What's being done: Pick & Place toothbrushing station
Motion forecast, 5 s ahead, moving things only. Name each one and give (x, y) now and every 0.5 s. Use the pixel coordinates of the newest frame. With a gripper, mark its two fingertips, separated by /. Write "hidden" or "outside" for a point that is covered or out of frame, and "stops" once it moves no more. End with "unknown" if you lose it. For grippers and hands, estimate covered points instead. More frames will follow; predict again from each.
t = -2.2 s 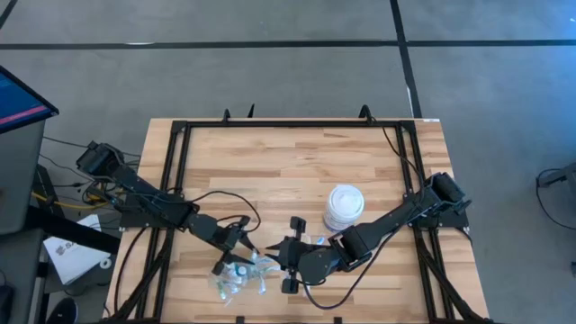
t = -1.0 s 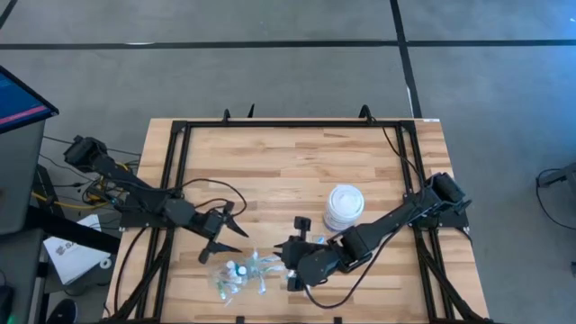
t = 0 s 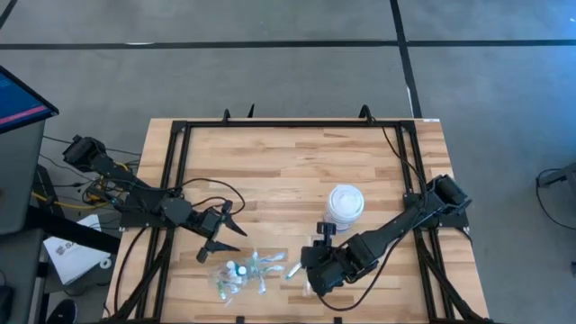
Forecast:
blue toothbrush: (305, 257) (305, 257) (305, 257) (305, 257) (305, 257) (305, 257) (306, 257) (310, 256) (313, 258) (316, 261) (318, 263)
robot's right gripper: (308, 255)/(309, 251) (312, 250)/(312, 246) (313, 249)/(313, 242) (310, 256)/(309, 245) (314, 253)/(312, 244) (315, 254)/(313, 245) (314, 255)/(312, 247) (316, 253)/(315, 253) (318, 258)/(318, 258) (324, 258)/(324, 258) (325, 253)/(325, 253)

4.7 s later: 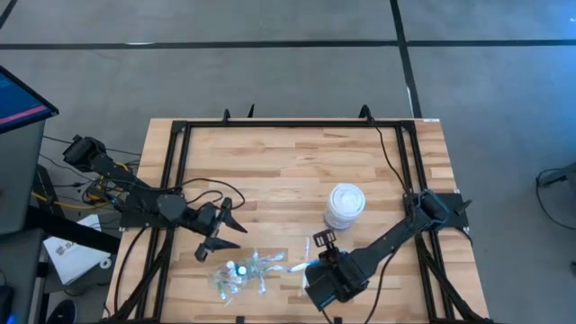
blue toothbrush: (317, 262) (318, 263) (320, 265) (318, 264) (308, 254) (299, 248) (293, 245) stops
robot's left gripper: (247, 233)/(241, 246) (249, 226)/(243, 238) (250, 221)/(246, 232) (253, 216)/(248, 225) (258, 216)/(253, 223) (280, 227)/(275, 234) (292, 235)/(290, 240) (299, 243)/(296, 247) (298, 246)/(296, 249) stops
robot's right gripper: (325, 256)/(325, 256) (323, 254)/(323, 253) (329, 264)/(329, 264) (325, 262)/(325, 262) (314, 249)/(314, 249) (306, 240)/(306, 240) (304, 238)/(304, 238) (300, 239)/(300, 239) stops

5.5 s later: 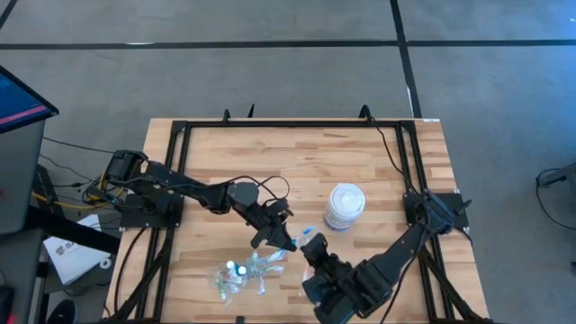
blue toothbrush: (291, 244) (267, 239) (244, 250) (224, 260) (216, 269) (219, 274) (221, 275) (223, 274) stops
robot's left gripper: (296, 249)/(296, 249) (277, 243)/(276, 244) (240, 254)/(240, 254) (226, 271)/(225, 272) (219, 273)/(218, 274) (225, 278)/(224, 279) (223, 276)/(222, 277) (224, 275)/(223, 276) (227, 275)/(226, 277) stops

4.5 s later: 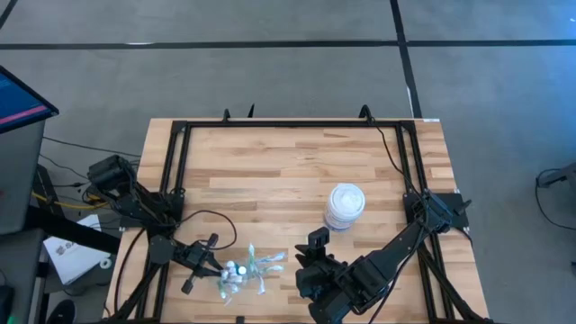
robot's left gripper: (227, 274)/(227, 276) (228, 272)/(226, 277) (227, 275)/(223, 281) (225, 276)/(222, 282) (219, 282)/(219, 283) (220, 279)/(220, 280) (220, 277)/(219, 280) (219, 276)/(216, 281) (212, 274)/(209, 280) (205, 265)/(202, 270) (208, 257)/(205, 263)
robot's right gripper: (296, 253)/(296, 246) (296, 254)/(296, 246) (296, 254)/(296, 246) (296, 253)/(296, 246) (296, 254)/(296, 246) (296, 255)/(296, 247) (297, 257)/(297, 249) (297, 261)/(298, 253) (299, 261)/(301, 253) (304, 269)/(309, 263) (304, 265)/(310, 261)

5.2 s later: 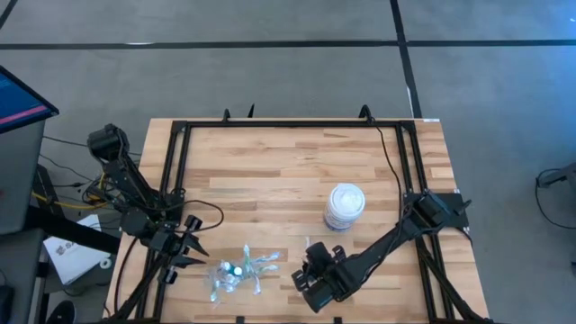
pale pink toothbrush: (305, 265) (307, 265) (309, 264) (311, 263) (314, 261) hidden (312, 247) (305, 239) (289, 234) (276, 229) (275, 229)
robot's left gripper: (208, 257)/(205, 263) (208, 257)/(205, 263) (208, 258)/(205, 263) (208, 257)/(205, 263) (208, 257)/(205, 263) (208, 257)/(205, 263) (208, 257)/(206, 263) (217, 245)/(215, 251) (228, 229)/(227, 235) (241, 222)/(239, 231) (261, 226)/(258, 236)
robot's right gripper: (305, 261)/(310, 257) (305, 258)/(310, 255) (307, 257)/(311, 255) (310, 259)/(310, 258) (311, 255)/(312, 255) (314, 248)/(314, 248) (309, 243)/(309, 243) (300, 237)/(300, 237) (285, 232)/(285, 232) (273, 227)/(273, 227) (272, 226)/(272, 226)

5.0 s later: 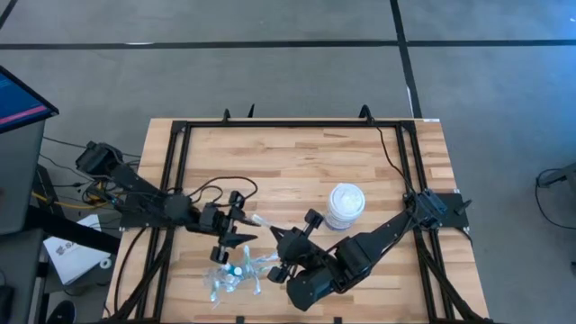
pale pink toothbrush: (275, 229) (275, 229) (272, 233) (263, 233) (256, 233) (247, 242) (241, 260) (245, 264) (245, 261) (243, 255) (242, 255)
robot's left gripper: (261, 226)/(258, 236) (268, 226)/(265, 236) (268, 226)/(265, 237) (268, 226)/(265, 236) (266, 233)/(265, 234) (257, 245)/(257, 245) (249, 262)/(249, 263) (253, 266)/(253, 266) stops
robot's right gripper: (272, 226)/(272, 226) (271, 228)/(271, 228) (268, 231)/(268, 231) (268, 232)/(268, 232) (267, 230)/(267, 230) (273, 244)/(275, 241) (274, 247)/(276, 244) (275, 250)/(276, 246) stops

